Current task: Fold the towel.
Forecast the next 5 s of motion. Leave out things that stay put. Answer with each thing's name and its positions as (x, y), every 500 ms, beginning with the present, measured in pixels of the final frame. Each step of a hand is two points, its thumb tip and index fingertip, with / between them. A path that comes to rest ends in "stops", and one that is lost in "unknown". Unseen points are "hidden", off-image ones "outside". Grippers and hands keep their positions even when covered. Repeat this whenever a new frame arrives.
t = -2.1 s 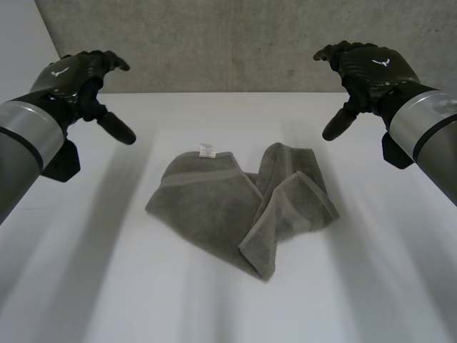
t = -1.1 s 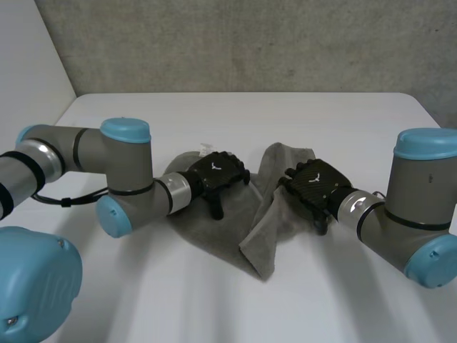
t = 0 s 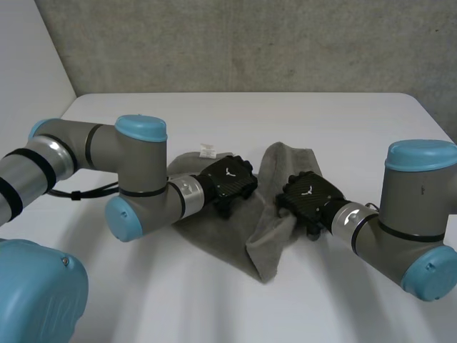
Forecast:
grey towel: (240, 203) (243, 203) (264, 190) (257, 196) (253, 200) (253, 202) (249, 206) (245, 210) (239, 216) (228, 224) (230, 228)
left hand: (226, 215)/(246, 196) (196, 231)/(216, 218) (216, 198)/(250, 171) (200, 207)/(242, 172) (198, 176)/(230, 136) (198, 190)/(216, 170) (194, 204)/(214, 186) (190, 218)/(212, 202) (171, 226)/(193, 210) (131, 226)/(149, 206) (125, 244)/(142, 225)
right hand: (313, 237)/(281, 212) (322, 209)/(295, 184) (320, 216)/(294, 193) (318, 222)/(293, 199) (316, 225)/(292, 203) (317, 226)/(292, 205) (316, 227)/(292, 207) (316, 228)/(292, 208) (319, 232)/(294, 212) (328, 239)/(300, 219) (338, 248)/(312, 228)

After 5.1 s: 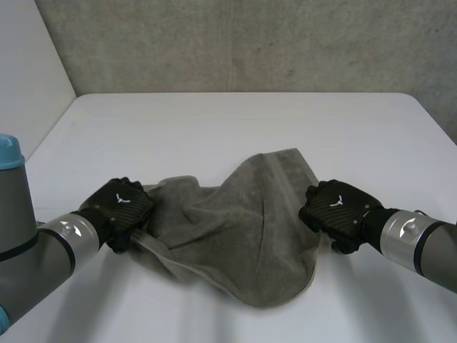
grey towel: (230, 229) (230, 228) (230, 162) (230, 105) (229, 179) (236, 197) (242, 201) (238, 190) stops
left hand: (124, 248)/(141, 229) (121, 244)/(139, 226) (114, 253)/(136, 233) outside (115, 221)/(130, 203) (104, 233)/(120, 210) (126, 199)/(143, 180) (137, 178)/(151, 162) (134, 162)/(151, 139) (116, 147)/(142, 102) (116, 187)/(138, 137)
right hand: (340, 249)/(314, 229) (338, 259)/(313, 238) (348, 261)/(319, 240) outside (369, 201)/(341, 174) (421, 194)/(382, 160) (367, 172)/(342, 154) (343, 163)/(327, 145) (342, 160)/(326, 136) (357, 149)/(333, 100) (368, 185)/(344, 134)

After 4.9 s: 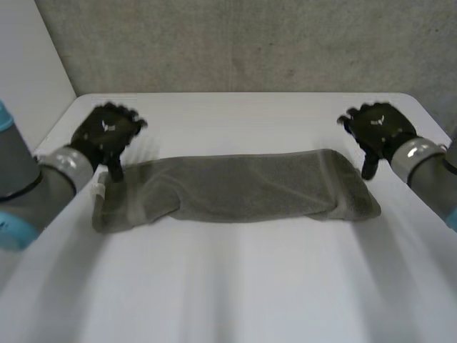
grey towel: (236, 189) (236, 189) (246, 192) (256, 195) (306, 200) (239, 202) (220, 207) stops
left hand: (118, 178)/(144, 125) (106, 223)/(118, 184) (108, 226)/(118, 194) (109, 229)/(119, 204) (100, 209)/(108, 193) (89, 194)/(95, 175) (106, 201)/(108, 183) (124, 207)/(122, 191) (137, 213)/(135, 198) (135, 220)/(141, 201) (140, 245)/(150, 227)
right hand: (367, 176)/(341, 121) (374, 223)/(354, 189) (394, 217)/(376, 188) (414, 211)/(398, 187) (456, 156)/(450, 140) (190, 212)/(160, 178) (225, 229)/(195, 203) (267, 237)/(240, 208) (300, 241)/(275, 212) (297, 238)/(272, 211) (276, 244)/(254, 219)

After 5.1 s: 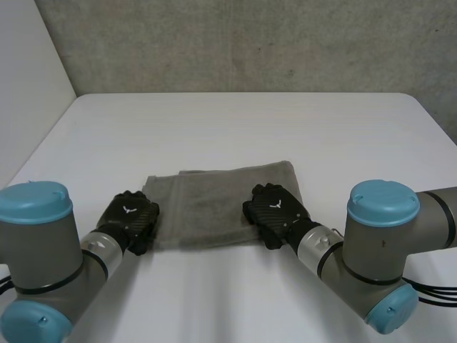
grey towel: (218, 207) (237, 207) (252, 209) (256, 210) (256, 210) (256, 210) (257, 204) (256, 202) stops
left hand: (141, 250)/(151, 232) (151, 238)/(161, 222) (157, 229)/(166, 213) (164, 241)/(175, 220) (182, 266)/(196, 239) (197, 274)/(209, 252) (208, 238)/(220, 211) (213, 186)/(226, 161) (197, 230)/(211, 208) (184, 237)/(193, 213) (173, 228)/(177, 202)
right hand: (272, 246)/(251, 220) (306, 236)/(286, 211) (336, 233)/(318, 209) (335, 232)/(315, 206) (322, 228)/(300, 199) (323, 232)/(303, 204) (325, 234)/(304, 204) (328, 227)/(312, 200) (330, 229)/(311, 201) (335, 233)/(316, 206) (341, 238)/(322, 212)

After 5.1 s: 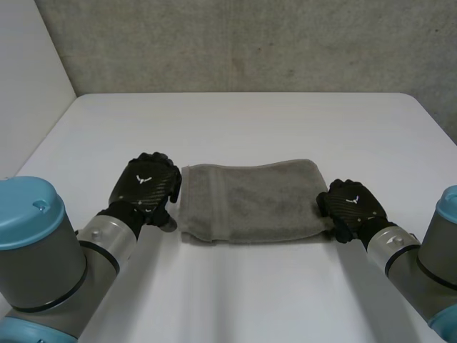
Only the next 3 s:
grey towel: (253, 202) (253, 207) (252, 212) (251, 217) (243, 220) (240, 223) (240, 223)
left hand: (171, 227)/(174, 199) (163, 218)/(165, 191) (155, 210)/(157, 183) (147, 202)/(149, 175) (143, 195)/(143, 168) (171, 205)/(174, 175) (214, 231)/(222, 199)
right hand: (342, 239)/(323, 214) (307, 244)/(285, 217) (273, 249)/(246, 219) (238, 254)/(208, 222) (221, 248)/(187, 211) (246, 244)/(216, 192) (289, 238)/(272, 173)

